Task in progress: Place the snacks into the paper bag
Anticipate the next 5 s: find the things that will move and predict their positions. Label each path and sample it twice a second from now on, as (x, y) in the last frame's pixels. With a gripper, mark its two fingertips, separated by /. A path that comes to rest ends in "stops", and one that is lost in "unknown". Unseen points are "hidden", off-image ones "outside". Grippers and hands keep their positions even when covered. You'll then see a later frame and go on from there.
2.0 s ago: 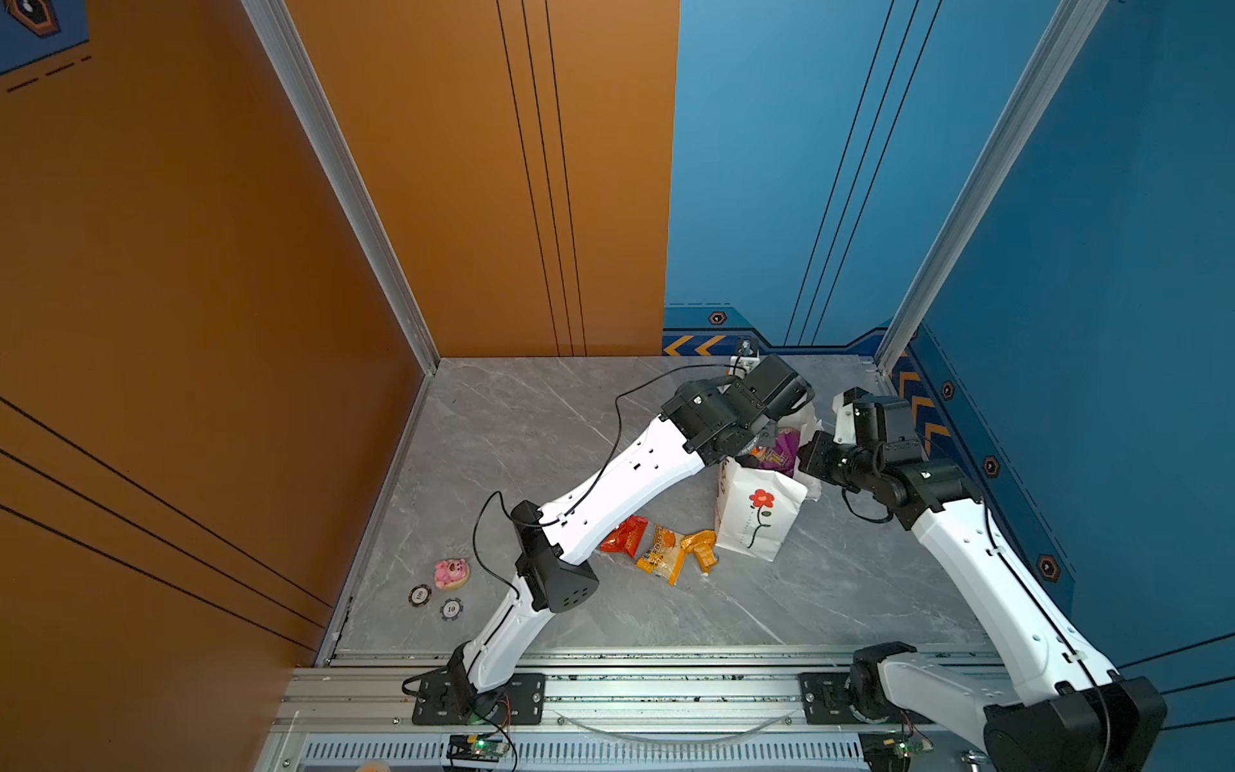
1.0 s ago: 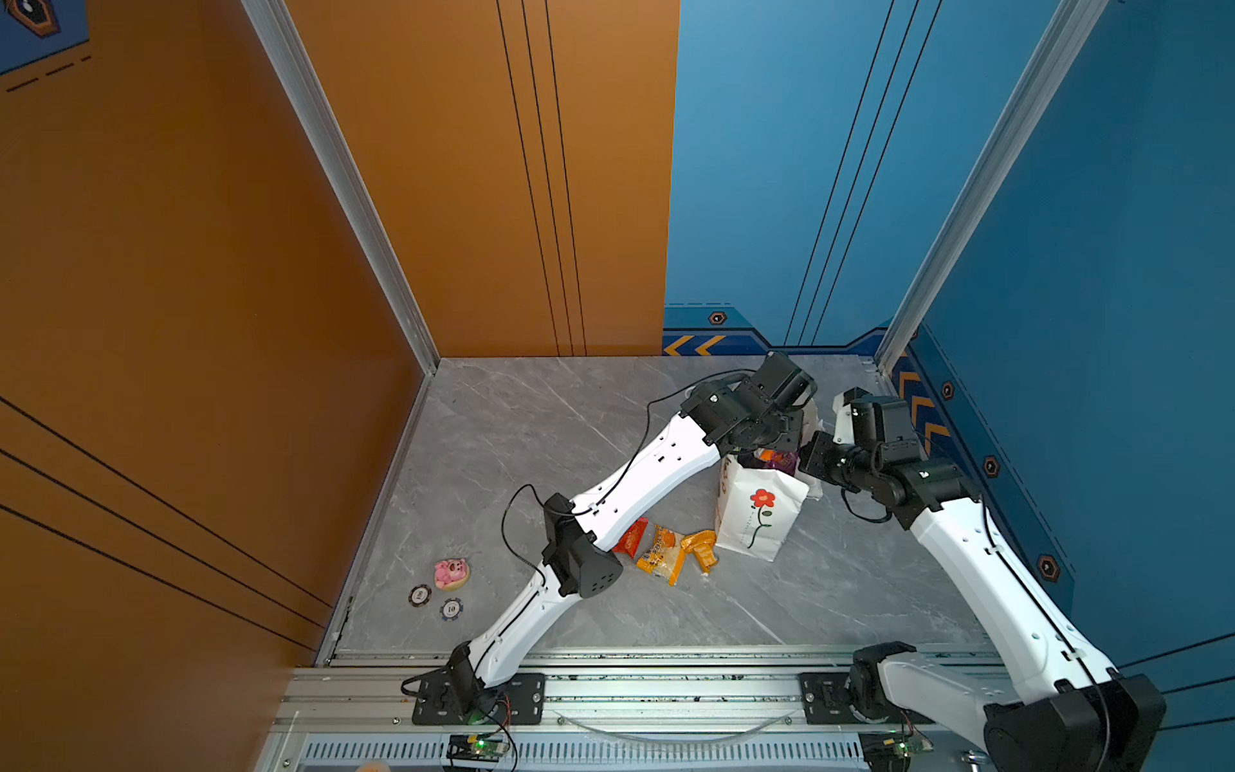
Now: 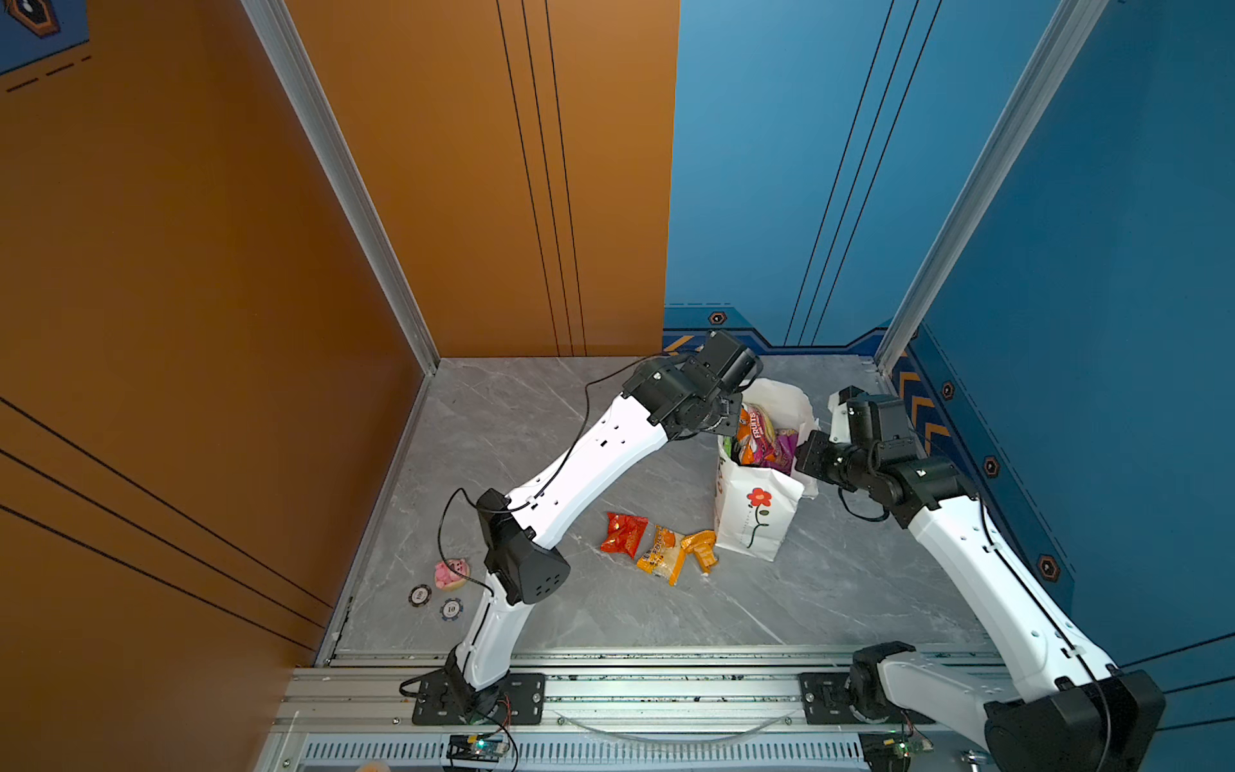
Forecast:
white paper bag with red flower: (764, 473) (761, 469) (753, 460) (741, 456) (741, 449) stops
large orange snack bag: (754, 436) (754, 432) (754, 420) (758, 405) (737, 408) (742, 407) (735, 410) stops
purple snack packet: (780, 450) (778, 446) (776, 438) hidden (764, 427) stops
robot's left gripper: (700, 408)/(730, 413) (721, 434)/(726, 435) (696, 400)/(697, 400) (732, 421)/(733, 421) (698, 410)/(699, 410) (722, 408)/(723, 408) (694, 407)/(730, 413) (596, 446)/(641, 446) (567, 525)/(610, 511) (603, 545)/(637, 536) (620, 539)/(629, 536)
robot's right gripper: (796, 452)/(798, 452) (794, 449)/(796, 450) (788, 412)/(789, 412) (769, 424)/(770, 424) (785, 421)/(786, 422) stops

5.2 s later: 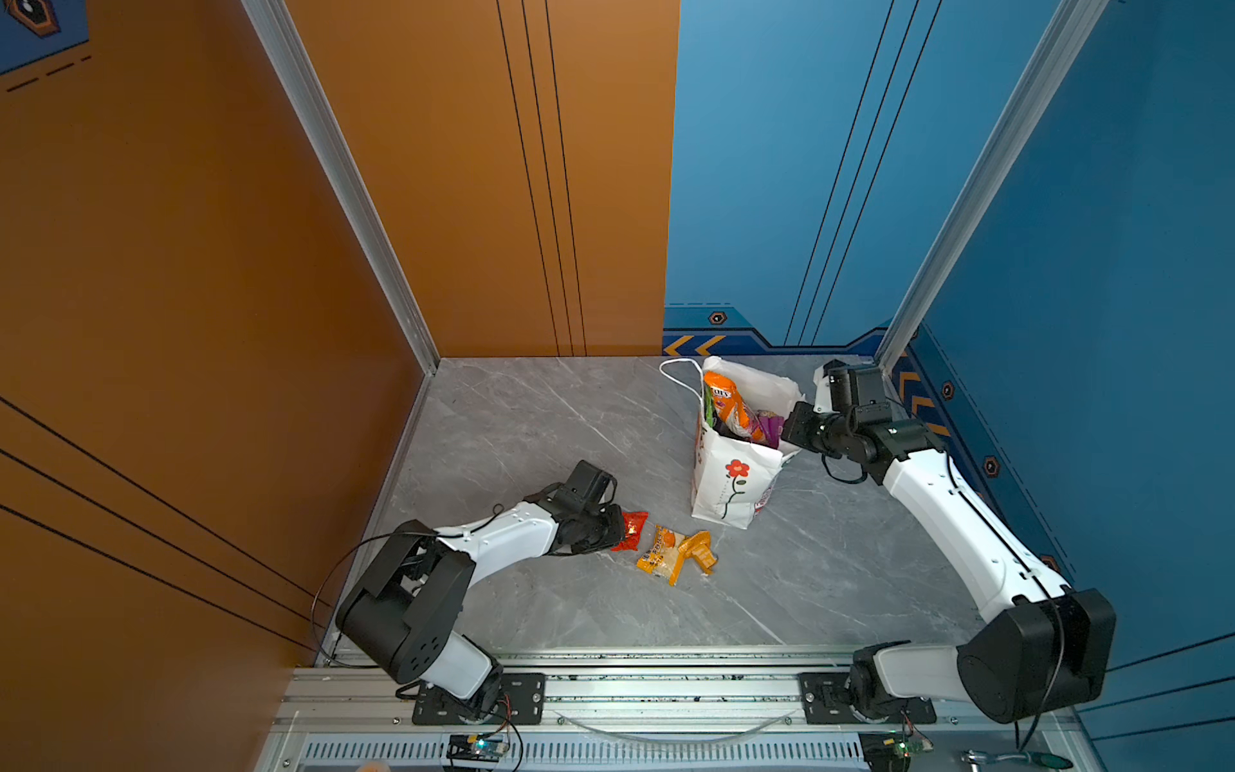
red snack packet: (625, 531) (608, 516) (598, 484) (681, 421) (743, 396) (771, 400) (767, 409) (764, 419) stops
robot's left gripper: (619, 537)/(623, 536) (607, 527)/(609, 527) (597, 494)/(599, 494) (661, 422)/(662, 422) (741, 406)/(742, 407) (760, 400)/(762, 401) (752, 405)/(753, 405) (736, 403)/(753, 407) (725, 390)/(750, 397) (672, 420)/(705, 432) (632, 458)/(668, 468)

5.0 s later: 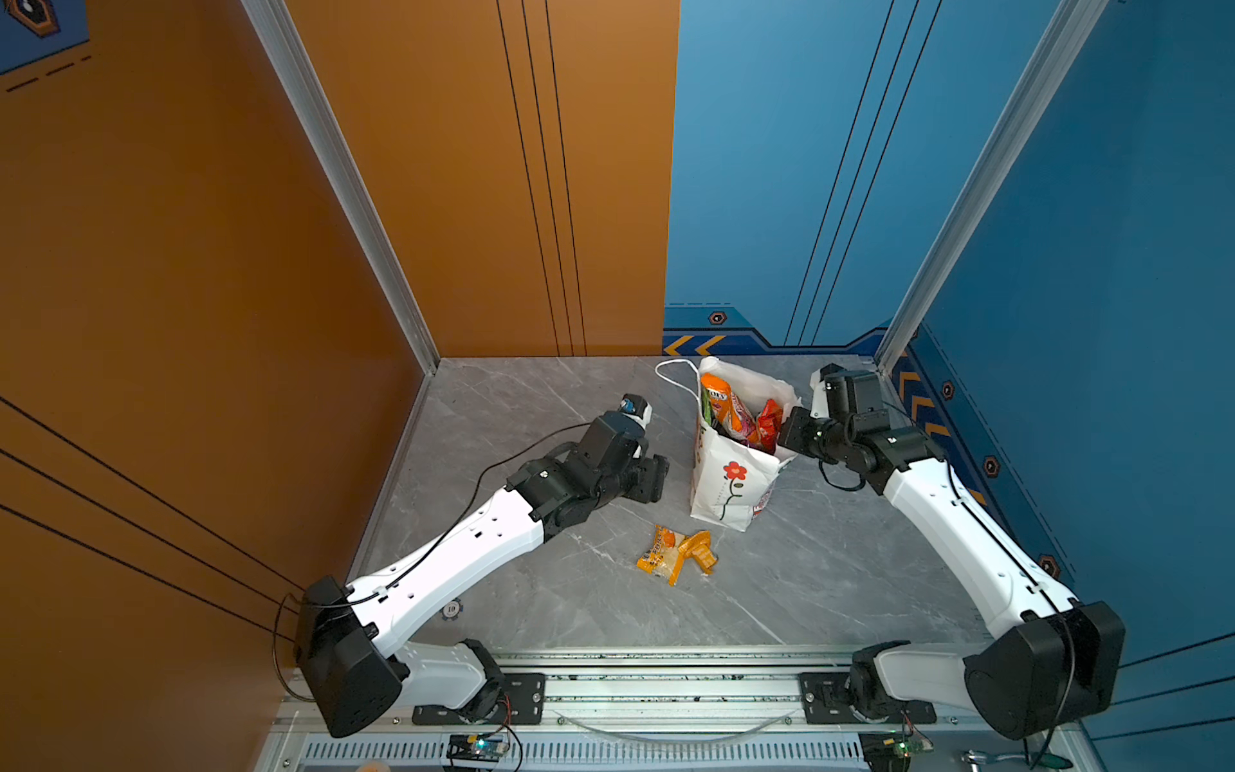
yellow-orange snack packet: (662, 556) (662, 556) (662, 556) (666, 556) (663, 552) (653, 547) (640, 523) (623, 478) (644, 433) (702, 399) (747, 384)
robot's left gripper: (632, 458)/(668, 468) (632, 519)/(666, 529) (641, 545)/(665, 554) (657, 555)/(665, 558) (658, 546)/(659, 546) (653, 542)/(654, 543) (635, 528)/(636, 529) (613, 483)/(613, 483) (621, 434)/(622, 435) (691, 404)/(692, 404) (733, 387)/(734, 387)

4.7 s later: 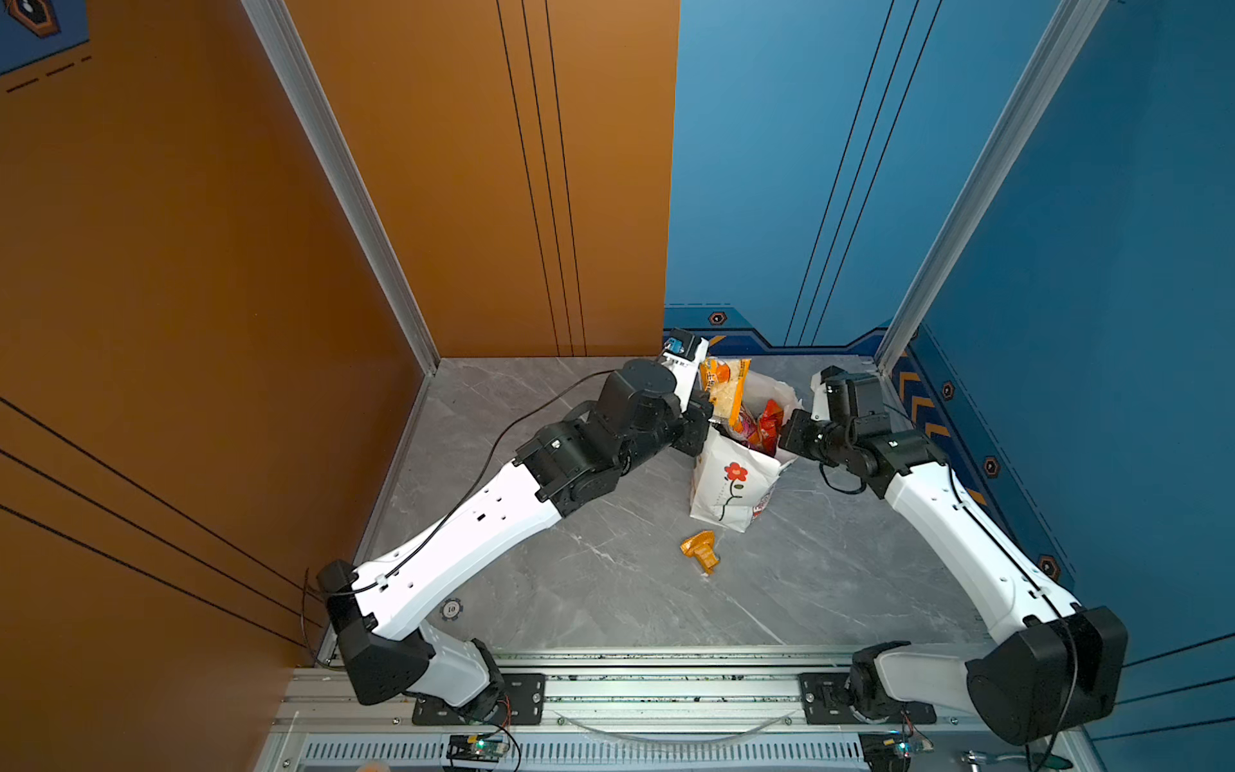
yellow-orange snack packet: (724, 390) (755, 384) (759, 396) (760, 408) (757, 417) stops
robot's left gripper: (708, 397)/(709, 397) (741, 387)/(742, 387) (746, 394)/(747, 394) (744, 400)/(745, 401) (738, 403)/(753, 409) (724, 395)/(747, 404) (671, 409)/(707, 423) (619, 459)/(657, 469) (634, 529)/(672, 542) (674, 536)/(711, 555) (686, 543)/(725, 570)

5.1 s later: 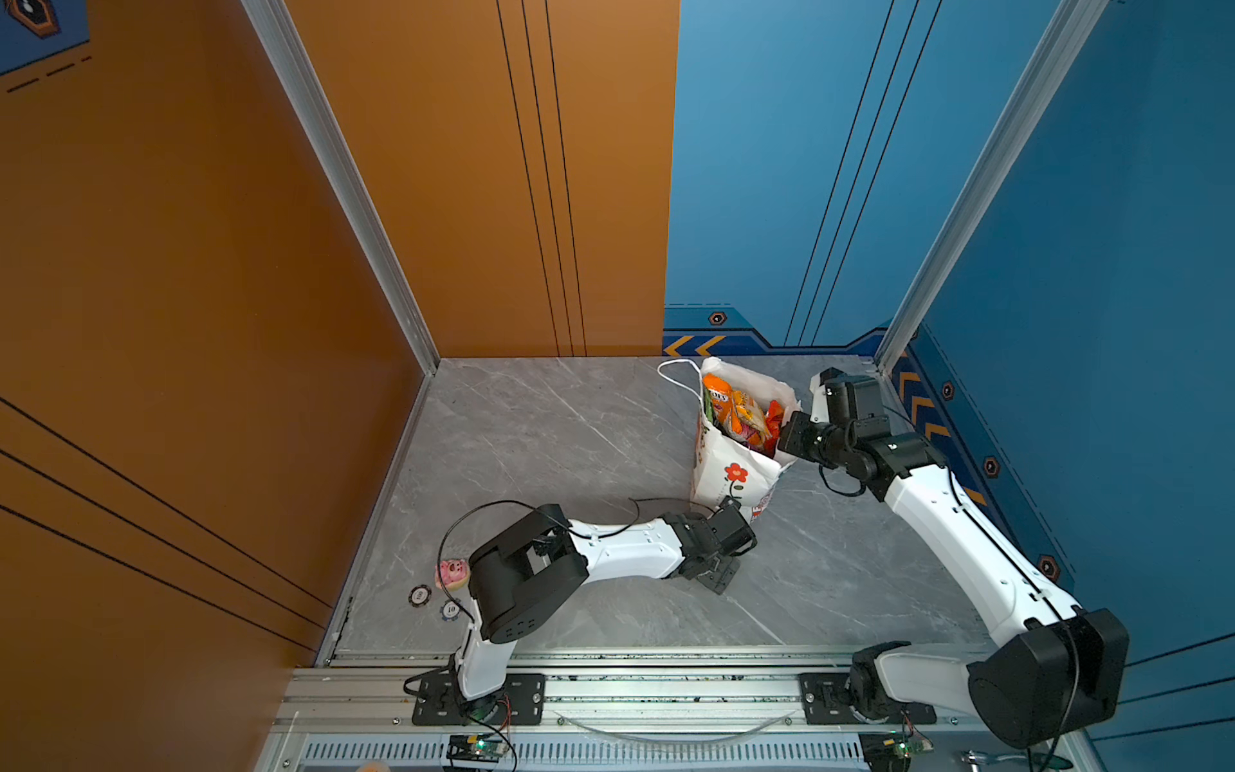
small orange jelly pouch: hidden hidden hidden hidden hidden (681, 452) (718, 392) (754, 398) hidden hidden (735, 417)
robot's left gripper: (686, 544)/(722, 570) (693, 548)/(715, 565) (691, 552)/(707, 566) (678, 554)/(696, 567) (667, 529)/(687, 539) (663, 442)/(686, 448) (715, 395)/(737, 402) (745, 414)/(767, 421) (741, 424)/(766, 434) (730, 415)/(764, 430) (693, 390)/(728, 395)

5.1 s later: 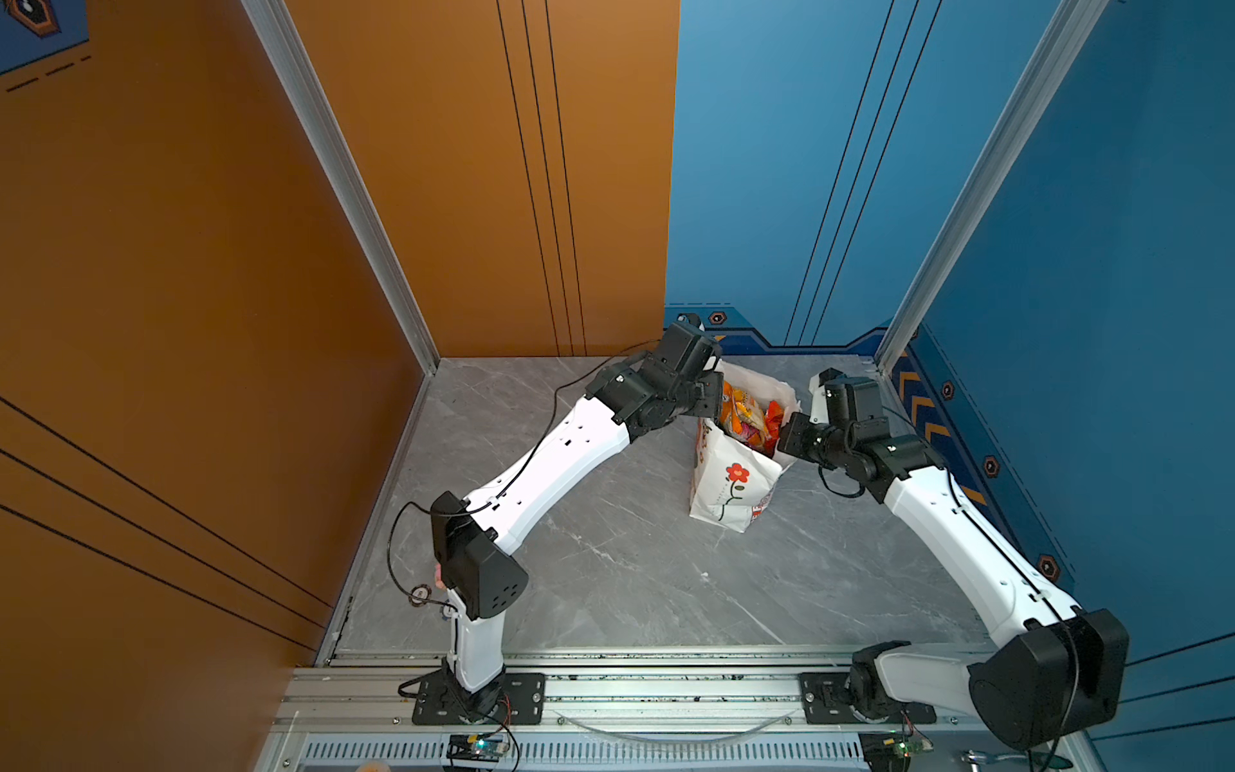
white paper bag with red flower: (743, 444) (741, 445) (724, 452) (702, 459) (683, 465) stops
red snack packet: (768, 425) (766, 425) (748, 425) (724, 428) (702, 434) stops
yellow-orange snack packet: (749, 417) (748, 417) (731, 416) (705, 419) (681, 425) stops
small orange jelly pouch: (735, 417) (735, 417) (720, 416) (697, 420) (675, 428) (674, 441) stops
large orange snack bag: (728, 409) (728, 409) (714, 409) (691, 413) (670, 421) (660, 428) stops
robot's left gripper: (684, 387)/(719, 390) (701, 403)/(713, 403) (707, 421)/(708, 421) (661, 437)/(662, 437) (658, 434)/(661, 435) (636, 426)/(663, 427) (539, 424)/(592, 417) (460, 475)/(514, 453) (445, 481)/(496, 465) (468, 480)/(516, 476) (487, 472)/(534, 473)
robot's right gripper: (780, 433)/(781, 434) (776, 433)/(777, 433) (767, 425)/(769, 425) (721, 438)/(722, 438) (714, 432)/(717, 432) (713, 424)/(735, 425) (770, 402)/(812, 401) (840, 428)/(895, 448) (838, 464)/(888, 486) (803, 466)/(853, 473) (799, 460)/(849, 463)

